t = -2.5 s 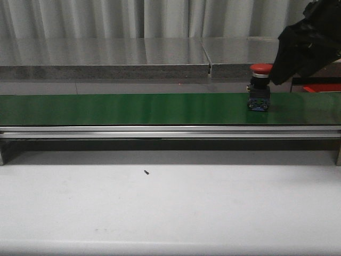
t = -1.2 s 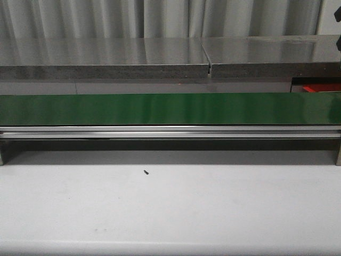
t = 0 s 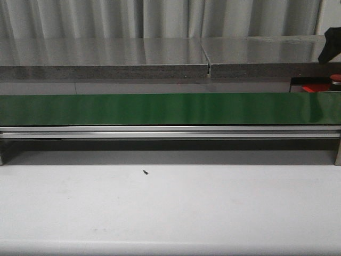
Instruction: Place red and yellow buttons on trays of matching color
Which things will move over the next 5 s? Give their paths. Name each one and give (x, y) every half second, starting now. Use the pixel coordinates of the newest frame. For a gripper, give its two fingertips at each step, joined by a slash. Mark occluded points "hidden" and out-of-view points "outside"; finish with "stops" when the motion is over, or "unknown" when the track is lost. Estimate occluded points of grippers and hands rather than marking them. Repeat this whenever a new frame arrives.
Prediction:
robot's right gripper: (332, 63)/outside outside outside outside outside outside stops

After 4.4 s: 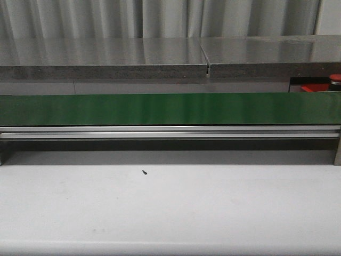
yellow push button: hidden hidden hidden hidden hidden hidden hidden hidden (4, 94) (17, 93) (36, 93)

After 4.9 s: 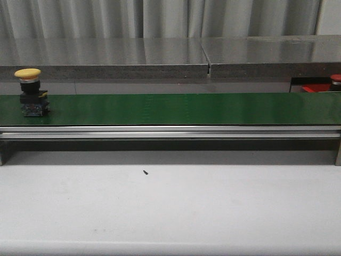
yellow push button: (32, 93) (54, 93) (75, 92) (93, 92) (112, 92) (132, 92) (152, 92) (171, 92) (192, 92) (212, 91) (233, 91)
red push button with yellow tab: hidden hidden hidden hidden hidden (4, 95) (17, 93) (35, 93) (55, 93) (74, 93) (95, 93)
robot's right gripper: outside outside outside outside outside outside outside outside outside outside (255, 78)/(286, 78)

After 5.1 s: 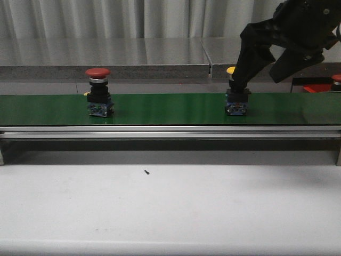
yellow push button: (238, 91) (254, 92) hidden hidden hidden hidden hidden hidden hidden hidden hidden
red push button with yellow tab: (99, 93) (118, 93) (137, 93) (157, 93) (180, 92) (200, 92) (221, 92) (242, 92) (264, 91) (285, 91) (302, 92)
robot's right gripper: (250, 81)/(279, 81) (247, 87)/(262, 87) outside outside outside outside outside outside outside (302, 96)/(335, 91) (293, 86)/(311, 85)

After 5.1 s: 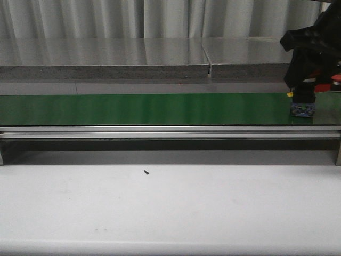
robot's right gripper: (299, 85)/(318, 85) outside outside outside outside outside outside outside outside outside outside

